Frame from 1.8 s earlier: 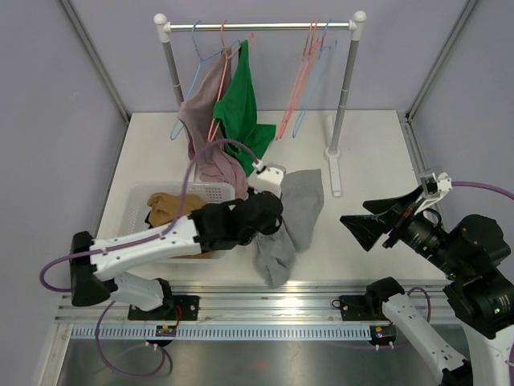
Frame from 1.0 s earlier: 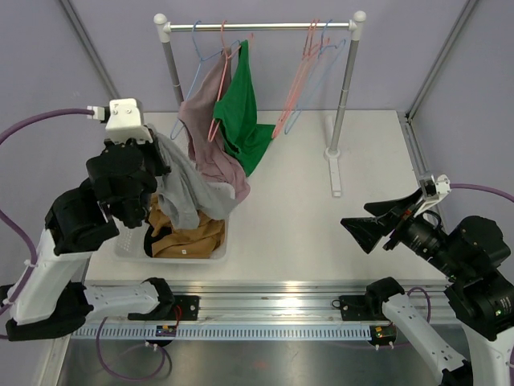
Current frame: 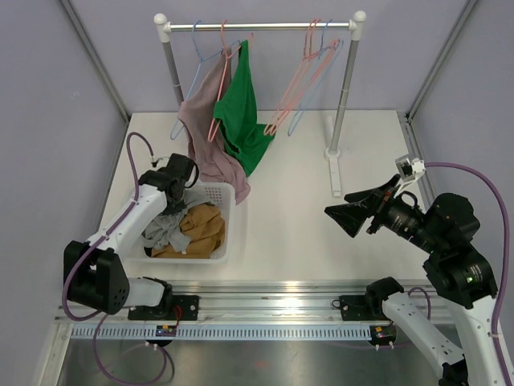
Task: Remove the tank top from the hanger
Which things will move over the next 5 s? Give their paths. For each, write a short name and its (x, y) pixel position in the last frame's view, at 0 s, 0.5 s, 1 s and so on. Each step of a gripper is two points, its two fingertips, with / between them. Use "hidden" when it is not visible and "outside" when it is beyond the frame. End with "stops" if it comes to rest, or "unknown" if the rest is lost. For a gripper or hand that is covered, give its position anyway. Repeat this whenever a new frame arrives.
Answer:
green tank top: (243, 117) (243, 117) (243, 117) (243, 117) (243, 117) (243, 117) (250, 119) (260, 124) (262, 161) (270, 211) (283, 233)
pink wire hanger: (228, 80) (228, 80) (228, 80) (228, 80) (228, 80) (229, 80) (237, 78) (247, 80) (253, 134) (265, 209) (280, 242)
robot's left gripper: (166, 212)/(169, 212) (150, 184)/(181, 175) (180, 124)/(213, 124) (211, 79)/(231, 82) (220, 77)/(224, 78) (225, 84)/(225, 84) (239, 83)/(239, 83) (246, 76)/(246, 76) (257, 139)/(258, 139) (266, 222)/(266, 222) (282, 246)/(282, 246)
robot's right gripper: (327, 207)/(345, 195) (329, 208)/(349, 195) (334, 215)/(353, 199) (333, 225)/(350, 207) (330, 229)/(347, 212) (329, 230)/(346, 213) (329, 230)/(346, 213) (331, 232)/(348, 215) (333, 232)/(351, 215) (323, 220)/(341, 209) (317, 209)/(327, 205)

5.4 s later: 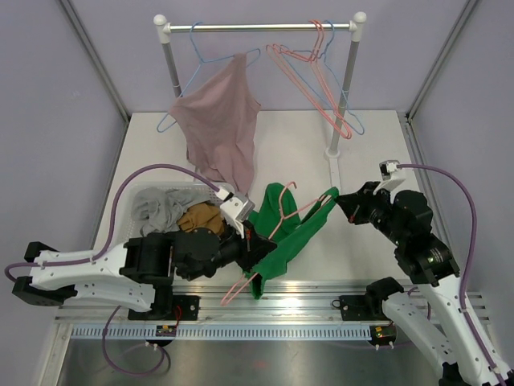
green tank top: (288, 236) (283, 235) (302, 254) (304, 258) stops
pink wire hanger: (277, 241) (268, 211) (282, 128) (245, 126) (267, 115) (273, 85) (276, 72) (280, 71) (284, 74) (296, 80) (302, 82)
robot's left gripper: (276, 244)/(276, 244) (261, 236)/(261, 236) (285, 156)/(285, 156) (254, 143)/(254, 143) (275, 106)/(275, 106) (283, 88)/(283, 88) (279, 76)/(279, 76) (282, 71)/(282, 71) (287, 77)/(287, 77) (298, 80)/(301, 80) (272, 96)/(300, 97)
robot's right gripper: (338, 197)/(338, 197) (330, 203)/(330, 203) (343, 244)/(343, 244) (314, 240)/(330, 233) (319, 240)/(336, 232) (321, 241)/(338, 231) (319, 241)/(335, 232) (321, 243)/(336, 234) (320, 244)/(336, 235) (320, 244)/(335, 237) (314, 236)/(332, 234)

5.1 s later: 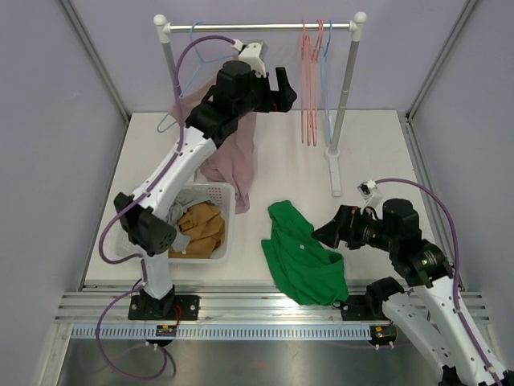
green tank top: (304, 259) (304, 259) (298, 255) (251, 213) (179, 196) (177, 207) (177, 218) (177, 223) stops
robot's left gripper: (266, 93)/(295, 94) (196, 116)/(228, 116) (153, 193)/(185, 192) (110, 215)/(139, 205) (95, 224)/(122, 209) (91, 226)/(118, 210) (89, 225)/(116, 208) (99, 181)/(133, 168) (153, 96)/(188, 94) (177, 72)/(199, 74) (198, 85)/(199, 85)
robot's right gripper: (313, 234)/(331, 233) (289, 252)/(315, 249) (297, 255)/(297, 254) (257, 198)/(257, 198) (178, 183)/(178, 183) (182, 226)/(183, 226) (179, 232)/(192, 216) (199, 211)/(217, 189) (272, 240)/(288, 217) (293, 261)/(303, 236) (285, 262)/(295, 238)

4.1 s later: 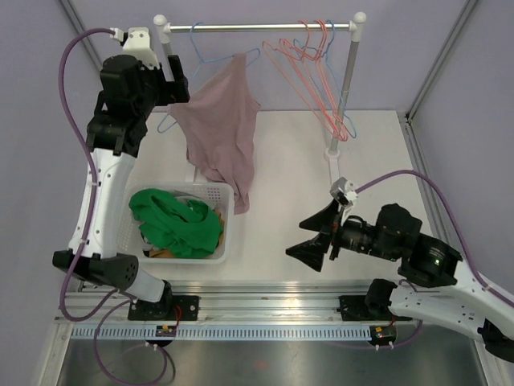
mauve tank top: (220, 129) (221, 133) (221, 137) (231, 142) (242, 149) (253, 156) (273, 207) (278, 222) stops
blue wire hanger: (207, 79) (206, 81) (206, 82) (219, 95) (235, 115) (251, 135) (278, 199) (282, 222) (281, 224) (273, 226) (264, 228)
robot's left gripper: (152, 81)/(187, 80) (188, 80)/(200, 82) (201, 85)/(201, 85) (209, 74)/(209, 74) (228, 81)/(228, 81) (257, 130)/(258, 130) (285, 209)/(286, 209) (287, 233)/(287, 233) (286, 234)/(286, 234) (282, 232)/(283, 232) (270, 235)/(270, 235)
robot's right gripper: (286, 248)/(299, 224) (291, 262)/(300, 237) (284, 262)/(294, 238) (286, 262)/(295, 238) (297, 258)/(307, 234) (309, 225)/(330, 211) (318, 209)/(342, 200) (313, 200)/(326, 196) (310, 195)/(327, 190) (312, 190)/(312, 190) (330, 180)/(330, 180)

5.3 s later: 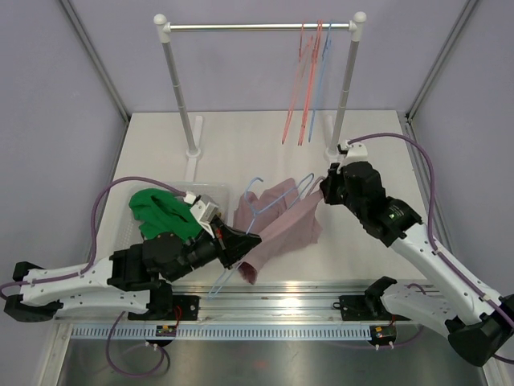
mauve tank top: (278, 224) (274, 230) (289, 232) (306, 243) (305, 244) (305, 244) (305, 244) (305, 244) (305, 244) (301, 240) (272, 216)
pink wire hanger: (297, 82) (296, 82) (296, 82) (295, 82) (295, 82) (294, 82) (297, 82) (301, 82) (304, 82) (306, 81) (308, 80)
blue wire hanger: (259, 229) (277, 189) (236, 114) (247, 136) (261, 113) (271, 78) (279, 77) (288, 82) (293, 82) stops
robot's left gripper: (260, 238)/(260, 238) (277, 210)/(277, 210) (249, 127)/(249, 128) (254, 142)/(255, 142) (272, 112)/(272, 112) (285, 77)/(285, 77) (288, 76)/(288, 76) (275, 88)/(295, 88) (228, 88)/(259, 87) (162, 158)/(196, 155) (116, 203)/(149, 197)
robot's right gripper: (323, 184)/(324, 184) (313, 209)/(313, 209) (339, 217)/(339, 217) (302, 229)/(320, 223) (311, 221)/(334, 215) (320, 224)/(342, 216) (322, 227)/(345, 219) (307, 226)/(332, 224) (296, 235)/(322, 234) (295, 242)/(296, 242) (273, 194)/(273, 194)

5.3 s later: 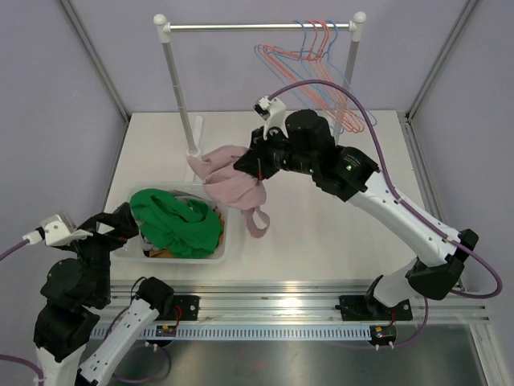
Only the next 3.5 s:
mauve tank top: (230, 182) (204, 194) (188, 216) (183, 224) stops
robot's left gripper: (95, 216)/(126, 202) (79, 226)/(108, 205) (77, 228)/(106, 207) (76, 227)/(107, 207) (90, 221)/(126, 209) (104, 229)/(141, 221) (109, 233)/(145, 228) (111, 231)/(146, 226)
robot's right gripper: (239, 164)/(239, 164) (178, 195)/(178, 194) (186, 227)/(186, 227) (183, 230)/(196, 213) (221, 199)/(246, 182) (314, 188)/(349, 182) (386, 207)/(422, 207) (384, 208)/(421, 208)

